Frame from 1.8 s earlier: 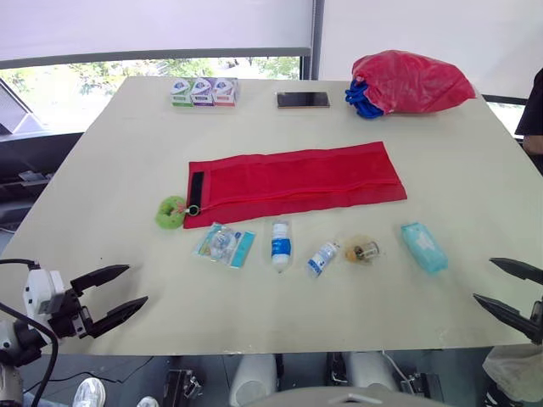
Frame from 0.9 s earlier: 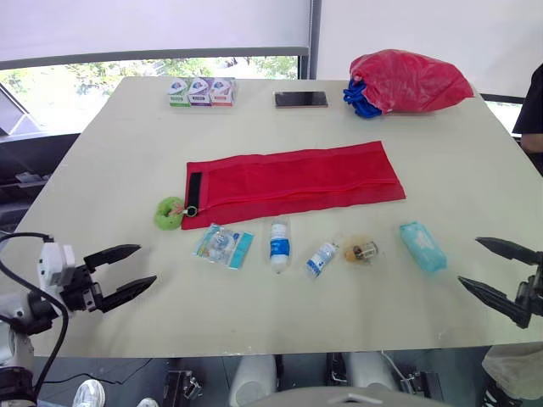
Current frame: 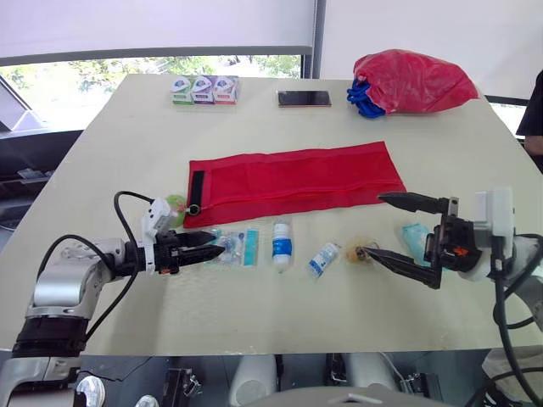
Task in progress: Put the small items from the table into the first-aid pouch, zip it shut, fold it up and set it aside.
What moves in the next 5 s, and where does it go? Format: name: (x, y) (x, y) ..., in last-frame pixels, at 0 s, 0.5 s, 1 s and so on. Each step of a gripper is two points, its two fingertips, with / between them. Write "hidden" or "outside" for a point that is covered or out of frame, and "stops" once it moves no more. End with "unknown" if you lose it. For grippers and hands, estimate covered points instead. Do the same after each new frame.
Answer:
clear packet with teal header: (232, 248) (232, 251) (232, 251) (229, 249) (227, 235) (288, 153) (307, 155) (325, 158) (344, 160) (353, 165) (363, 170)
left gripper: (216, 237)/(225, 249) (222, 237)/(222, 240) (214, 221)/(227, 241) (222, 237)/(227, 250) (226, 231)/(226, 234) (279, 153)/(280, 157) (269, 153)/(280, 162) (259, 153)/(280, 167) (249, 153)/(280, 172) (237, 164)/(260, 182) (225, 174)/(240, 191)
right gripper: (378, 196)/(362, 248) (373, 196)/(359, 248) (371, 198)/(356, 248) (370, 198)/(355, 248) (368, 193)/(353, 242) (335, 171)/(307, 189) (336, 172)/(317, 185) (336, 172)/(327, 181) (337, 172)/(338, 176) (346, 178)/(347, 182) (356, 184)/(357, 188)

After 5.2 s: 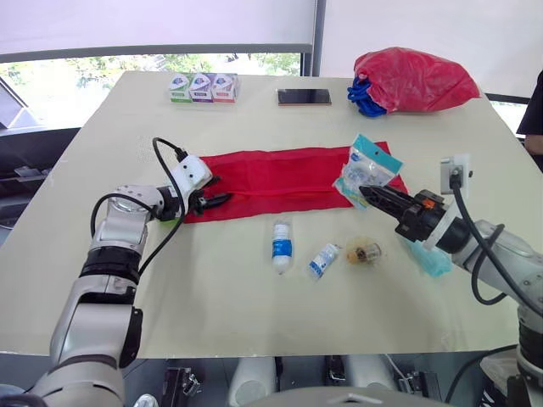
red first-aid pouch: (294, 181) (314, 180) (343, 179) (346, 179) (347, 179) (348, 178) stops
clear packet with teal header: (367, 172) (343, 189) (306, 197) (290, 208) (291, 200) (292, 192) (293, 185) (288, 181) (285, 180) (284, 178) (283, 176)
left gripper: (221, 178)/(232, 195) (255, 189)/(256, 192) (287, 191)/(287, 195) (287, 188)/(287, 193) (291, 189)/(291, 193) (295, 190)/(295, 194) (298, 190)/(298, 193) (294, 186)/(294, 189) stops
right gripper: (360, 187)/(361, 191) (337, 203)/(339, 207) (303, 206)/(304, 209) (287, 215)/(288, 219) (290, 207)/(291, 211) (293, 198)/(293, 202) (295, 191)/(295, 195) (291, 189)/(291, 193) (298, 192)/(298, 196) (290, 189)/(290, 193) (292, 194)/(292, 198)

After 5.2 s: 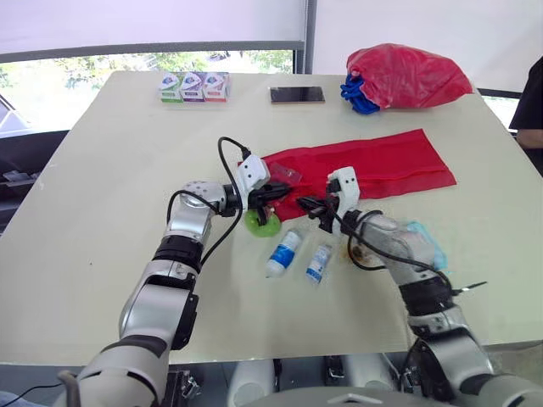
red first-aid pouch: (350, 175) (318, 181) (287, 186) (291, 185) (291, 185) (291, 185) (291, 185) (294, 186) (300, 189) stops
clear packet with teal header: (282, 176) (249, 179) (213, 182) (216, 179) hidden hidden hidden hidden hidden hidden hidden
white bottle with blue label: (283, 253) (283, 252) (283, 250) (290, 249) (290, 249) (290, 249) (290, 249) (290, 249) (290, 249) (290, 245) (291, 238)
left gripper: (292, 187)/(292, 190) (255, 194)/(255, 198) (215, 194)/(217, 203) (217, 177)/(227, 208) (247, 174)/(255, 203) (277, 171)/(283, 197) (286, 181)/(288, 191) (292, 189)/(292, 192) (296, 191)/(296, 195) stops
right gripper: (297, 198)/(297, 203) (374, 200)/(372, 208) (437, 213)/(422, 247) (450, 215)/(440, 265) (450, 200)/(432, 244) (450, 184)/(424, 223) (440, 186)/(416, 226) (429, 206)/(416, 257) (385, 206)/(382, 260) (348, 202)/(348, 246) (332, 207)/(330, 238)

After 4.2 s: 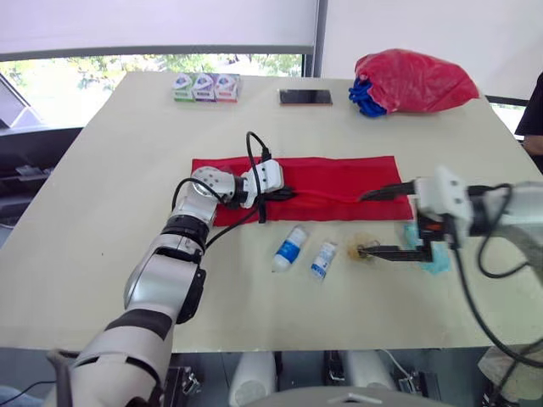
red first-aid pouch: (302, 190) (303, 190) (303, 189) (304, 189) (305, 188) (308, 187) (310, 188) stops
white bottle with blue label: (290, 249) (290, 242) (291, 235) (291, 227) (321, 202) (319, 195) (313, 196) (308, 197) (310, 198) (312, 199) (309, 192)
left gripper: (297, 192)/(297, 195) (297, 190)/(297, 194) (298, 189)/(298, 192) (298, 187)/(298, 191) (303, 185)/(303, 188) (309, 184)/(309, 188) (310, 185)/(310, 189) stops
right gripper: (358, 199)/(358, 250) (342, 204)/(341, 243) (325, 209)/(323, 235) (309, 215)/(305, 228) (329, 198)/(328, 206) (323, 194)/(322, 204) (323, 199)/(318, 211) (322, 205)/(313, 219) (325, 212)/(319, 221) (327, 216)/(327, 220) (322, 218)/(322, 222)

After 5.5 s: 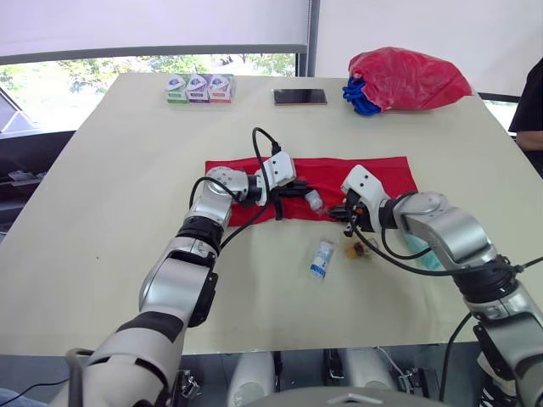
red first-aid pouch: (313, 189) (313, 189) (313, 189) (316, 190) (316, 191) (319, 191) (323, 192) (327, 193) stops
clear packet with teal header: hidden hidden hidden (241, 180) (240, 180) (242, 180) (247, 181) (250, 181) stops
white bottle with blue label: (309, 192) (309, 184) (312, 180) (313, 181) (312, 181) (314, 182) (319, 183) (323, 184) stops
small wrapped white and blue roll: (323, 260) (323, 260) (323, 260) (323, 260) (323, 260) (323, 260) (323, 260) (324, 260) (328, 250) (333, 227) (340, 205)
left gripper: (313, 187)/(313, 190) (313, 187)/(313, 191) (313, 187)/(313, 190) (314, 189)/(314, 193) (313, 191)/(313, 195) (316, 192)/(316, 196) (321, 193)/(321, 196) (324, 193)/(324, 196) stops
right gripper: (327, 210)/(327, 214) (303, 197)/(303, 200) (306, 193)/(306, 197) (346, 200)/(344, 209) (470, 200)/(464, 243) (461, 212)/(456, 263) (395, 220)/(394, 269) (329, 225)/(336, 268) (322, 232)/(331, 262) (334, 222)/(333, 233) (340, 201)/(337, 208)

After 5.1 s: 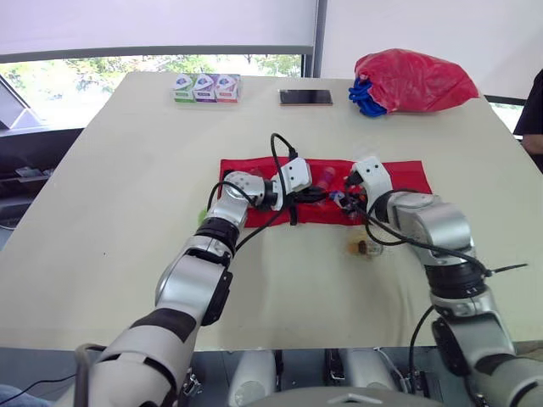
small wrapped white and blue roll: (342, 200) (339, 197) (339, 199) (339, 195) (336, 186) (334, 183) (334, 184) (334, 184) (336, 185) (339, 186) (341, 187)
right gripper: (341, 197)/(339, 203) (335, 194)/(333, 199) (345, 202)/(340, 208) (343, 205)/(342, 210) (333, 195)/(333, 200) (352, 202)/(351, 207) (403, 225)/(403, 229) (537, 226)/(524, 273) (537, 231)/(524, 279) (430, 231)/(422, 272) (389, 226)/(378, 260)

